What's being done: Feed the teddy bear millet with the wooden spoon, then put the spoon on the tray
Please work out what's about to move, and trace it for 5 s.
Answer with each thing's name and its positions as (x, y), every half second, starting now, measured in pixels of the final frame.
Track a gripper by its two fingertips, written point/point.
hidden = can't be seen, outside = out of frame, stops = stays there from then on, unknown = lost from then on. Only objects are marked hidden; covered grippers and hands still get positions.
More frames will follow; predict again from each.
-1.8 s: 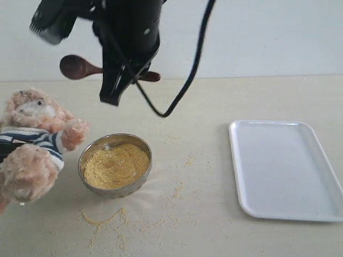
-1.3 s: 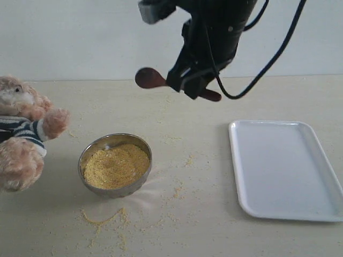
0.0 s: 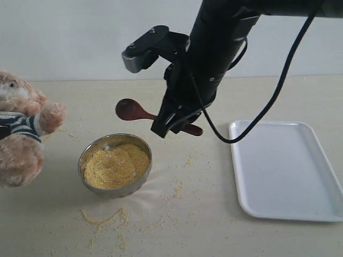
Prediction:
dark wooden spoon: (158, 118) (150, 130) (143, 142) (135, 154) (130, 161) (139, 171) (139, 165) (138, 155) (136, 162) (122, 153) (66, 92)
teddy bear in striped sweater: (21, 128) (21, 128) (21, 128) (21, 127) (21, 127) (20, 126) (20, 126) (20, 126) (24, 141) (27, 156) (30, 166)
robot's left gripper: (12, 149)/(13, 131) (12, 149)/(13, 131) (12, 149)/(12, 130) (12, 149)/(12, 130) (12, 149)/(12, 130) (11, 147)/(12, 129) (11, 147)/(12, 129) (11, 147)/(12, 129) (19, 162)/(20, 144) (26, 179)/(27, 159) (31, 191)/(31, 170)
robot's right gripper: (170, 129)/(175, 123) (160, 136)/(164, 128) (158, 145)/(159, 136) (151, 158)/(152, 149) (146, 164)/(148, 155) (153, 180)/(156, 171) (151, 180)/(155, 172) (147, 167)/(153, 160) (147, 173)/(153, 167) (142, 174)/(149, 168) (69, 89)/(80, 87)

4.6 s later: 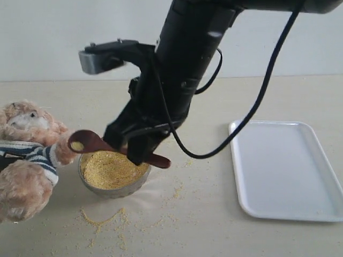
dark wooden spoon: (118, 149) (53, 78) (43, 97) (43, 119) (46, 120) (52, 115) (57, 114) (66, 95) (101, 59) (165, 48) (239, 57)
teddy bear in striped sweater: (28, 159) (31, 168) (31, 167) (30, 167) (30, 167) (30, 167) (30, 166) (30, 165) (29, 163) (27, 158) (25, 152)
robot's left gripper: (27, 182)/(28, 161) (31, 192)/(31, 170) (31, 190)/(30, 168) (30, 190)/(30, 168) (30, 190)/(30, 168) (30, 190)/(30, 168) (30, 189)/(30, 167) (30, 189)/(30, 167) (28, 184)/(28, 163) (25, 181)/(26, 161) (16, 171)/(16, 151)
robot's right gripper: (132, 162)/(139, 156) (63, 88)/(73, 87) (56, 110)/(64, 106) (60, 131)/(65, 123) (65, 130)/(69, 121) (69, 124)/(71, 115) (75, 122)/(78, 113) (77, 117)/(81, 108) (110, 57)/(118, 52) (155, 56)/(163, 52) (243, 58)/(251, 55)

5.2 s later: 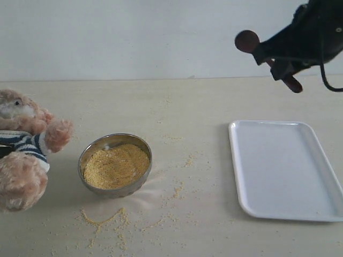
dark wooden spoon: (269, 61) (286, 103) (284, 129) (282, 149) (281, 155) (282, 158) (282, 159) (282, 162) stops
robot's right gripper: (273, 76)/(281, 74) (296, 127)/(304, 125) (287, 143)/(295, 141) (285, 164)/(293, 163) (285, 168)/(292, 167) (286, 172)/(294, 171) (286, 174)/(294, 172) (279, 176)/(301, 170) (291, 123)/(292, 123) outside outside

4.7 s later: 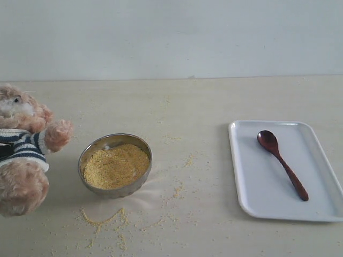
teddy bear in striped sweater: (23, 149) (23, 149) (23, 149) (21, 143) (22, 137) (29, 141) (32, 155) (32, 159) (31, 157) (29, 158) (29, 165)
robot's left gripper: (15, 169)/(16, 150) (14, 168)/(16, 150) (14, 168)/(16, 150) (10, 162)/(12, 145) (11, 143)/(20, 130) (25, 144)/(36, 137) (29, 156)/(41, 148) (27, 159)/(39, 152) (27, 158)/(45, 145) (3, 149)/(29, 140) (0, 144)/(28, 133)

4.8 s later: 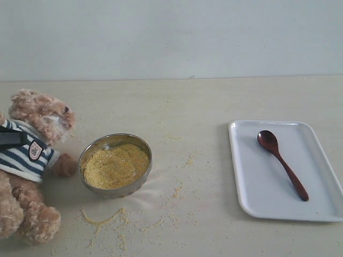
robot's left gripper: (2, 151)/(30, 139) (4, 140)/(23, 133) outside/(3, 79) outside outside outside outside outside outside outside outside

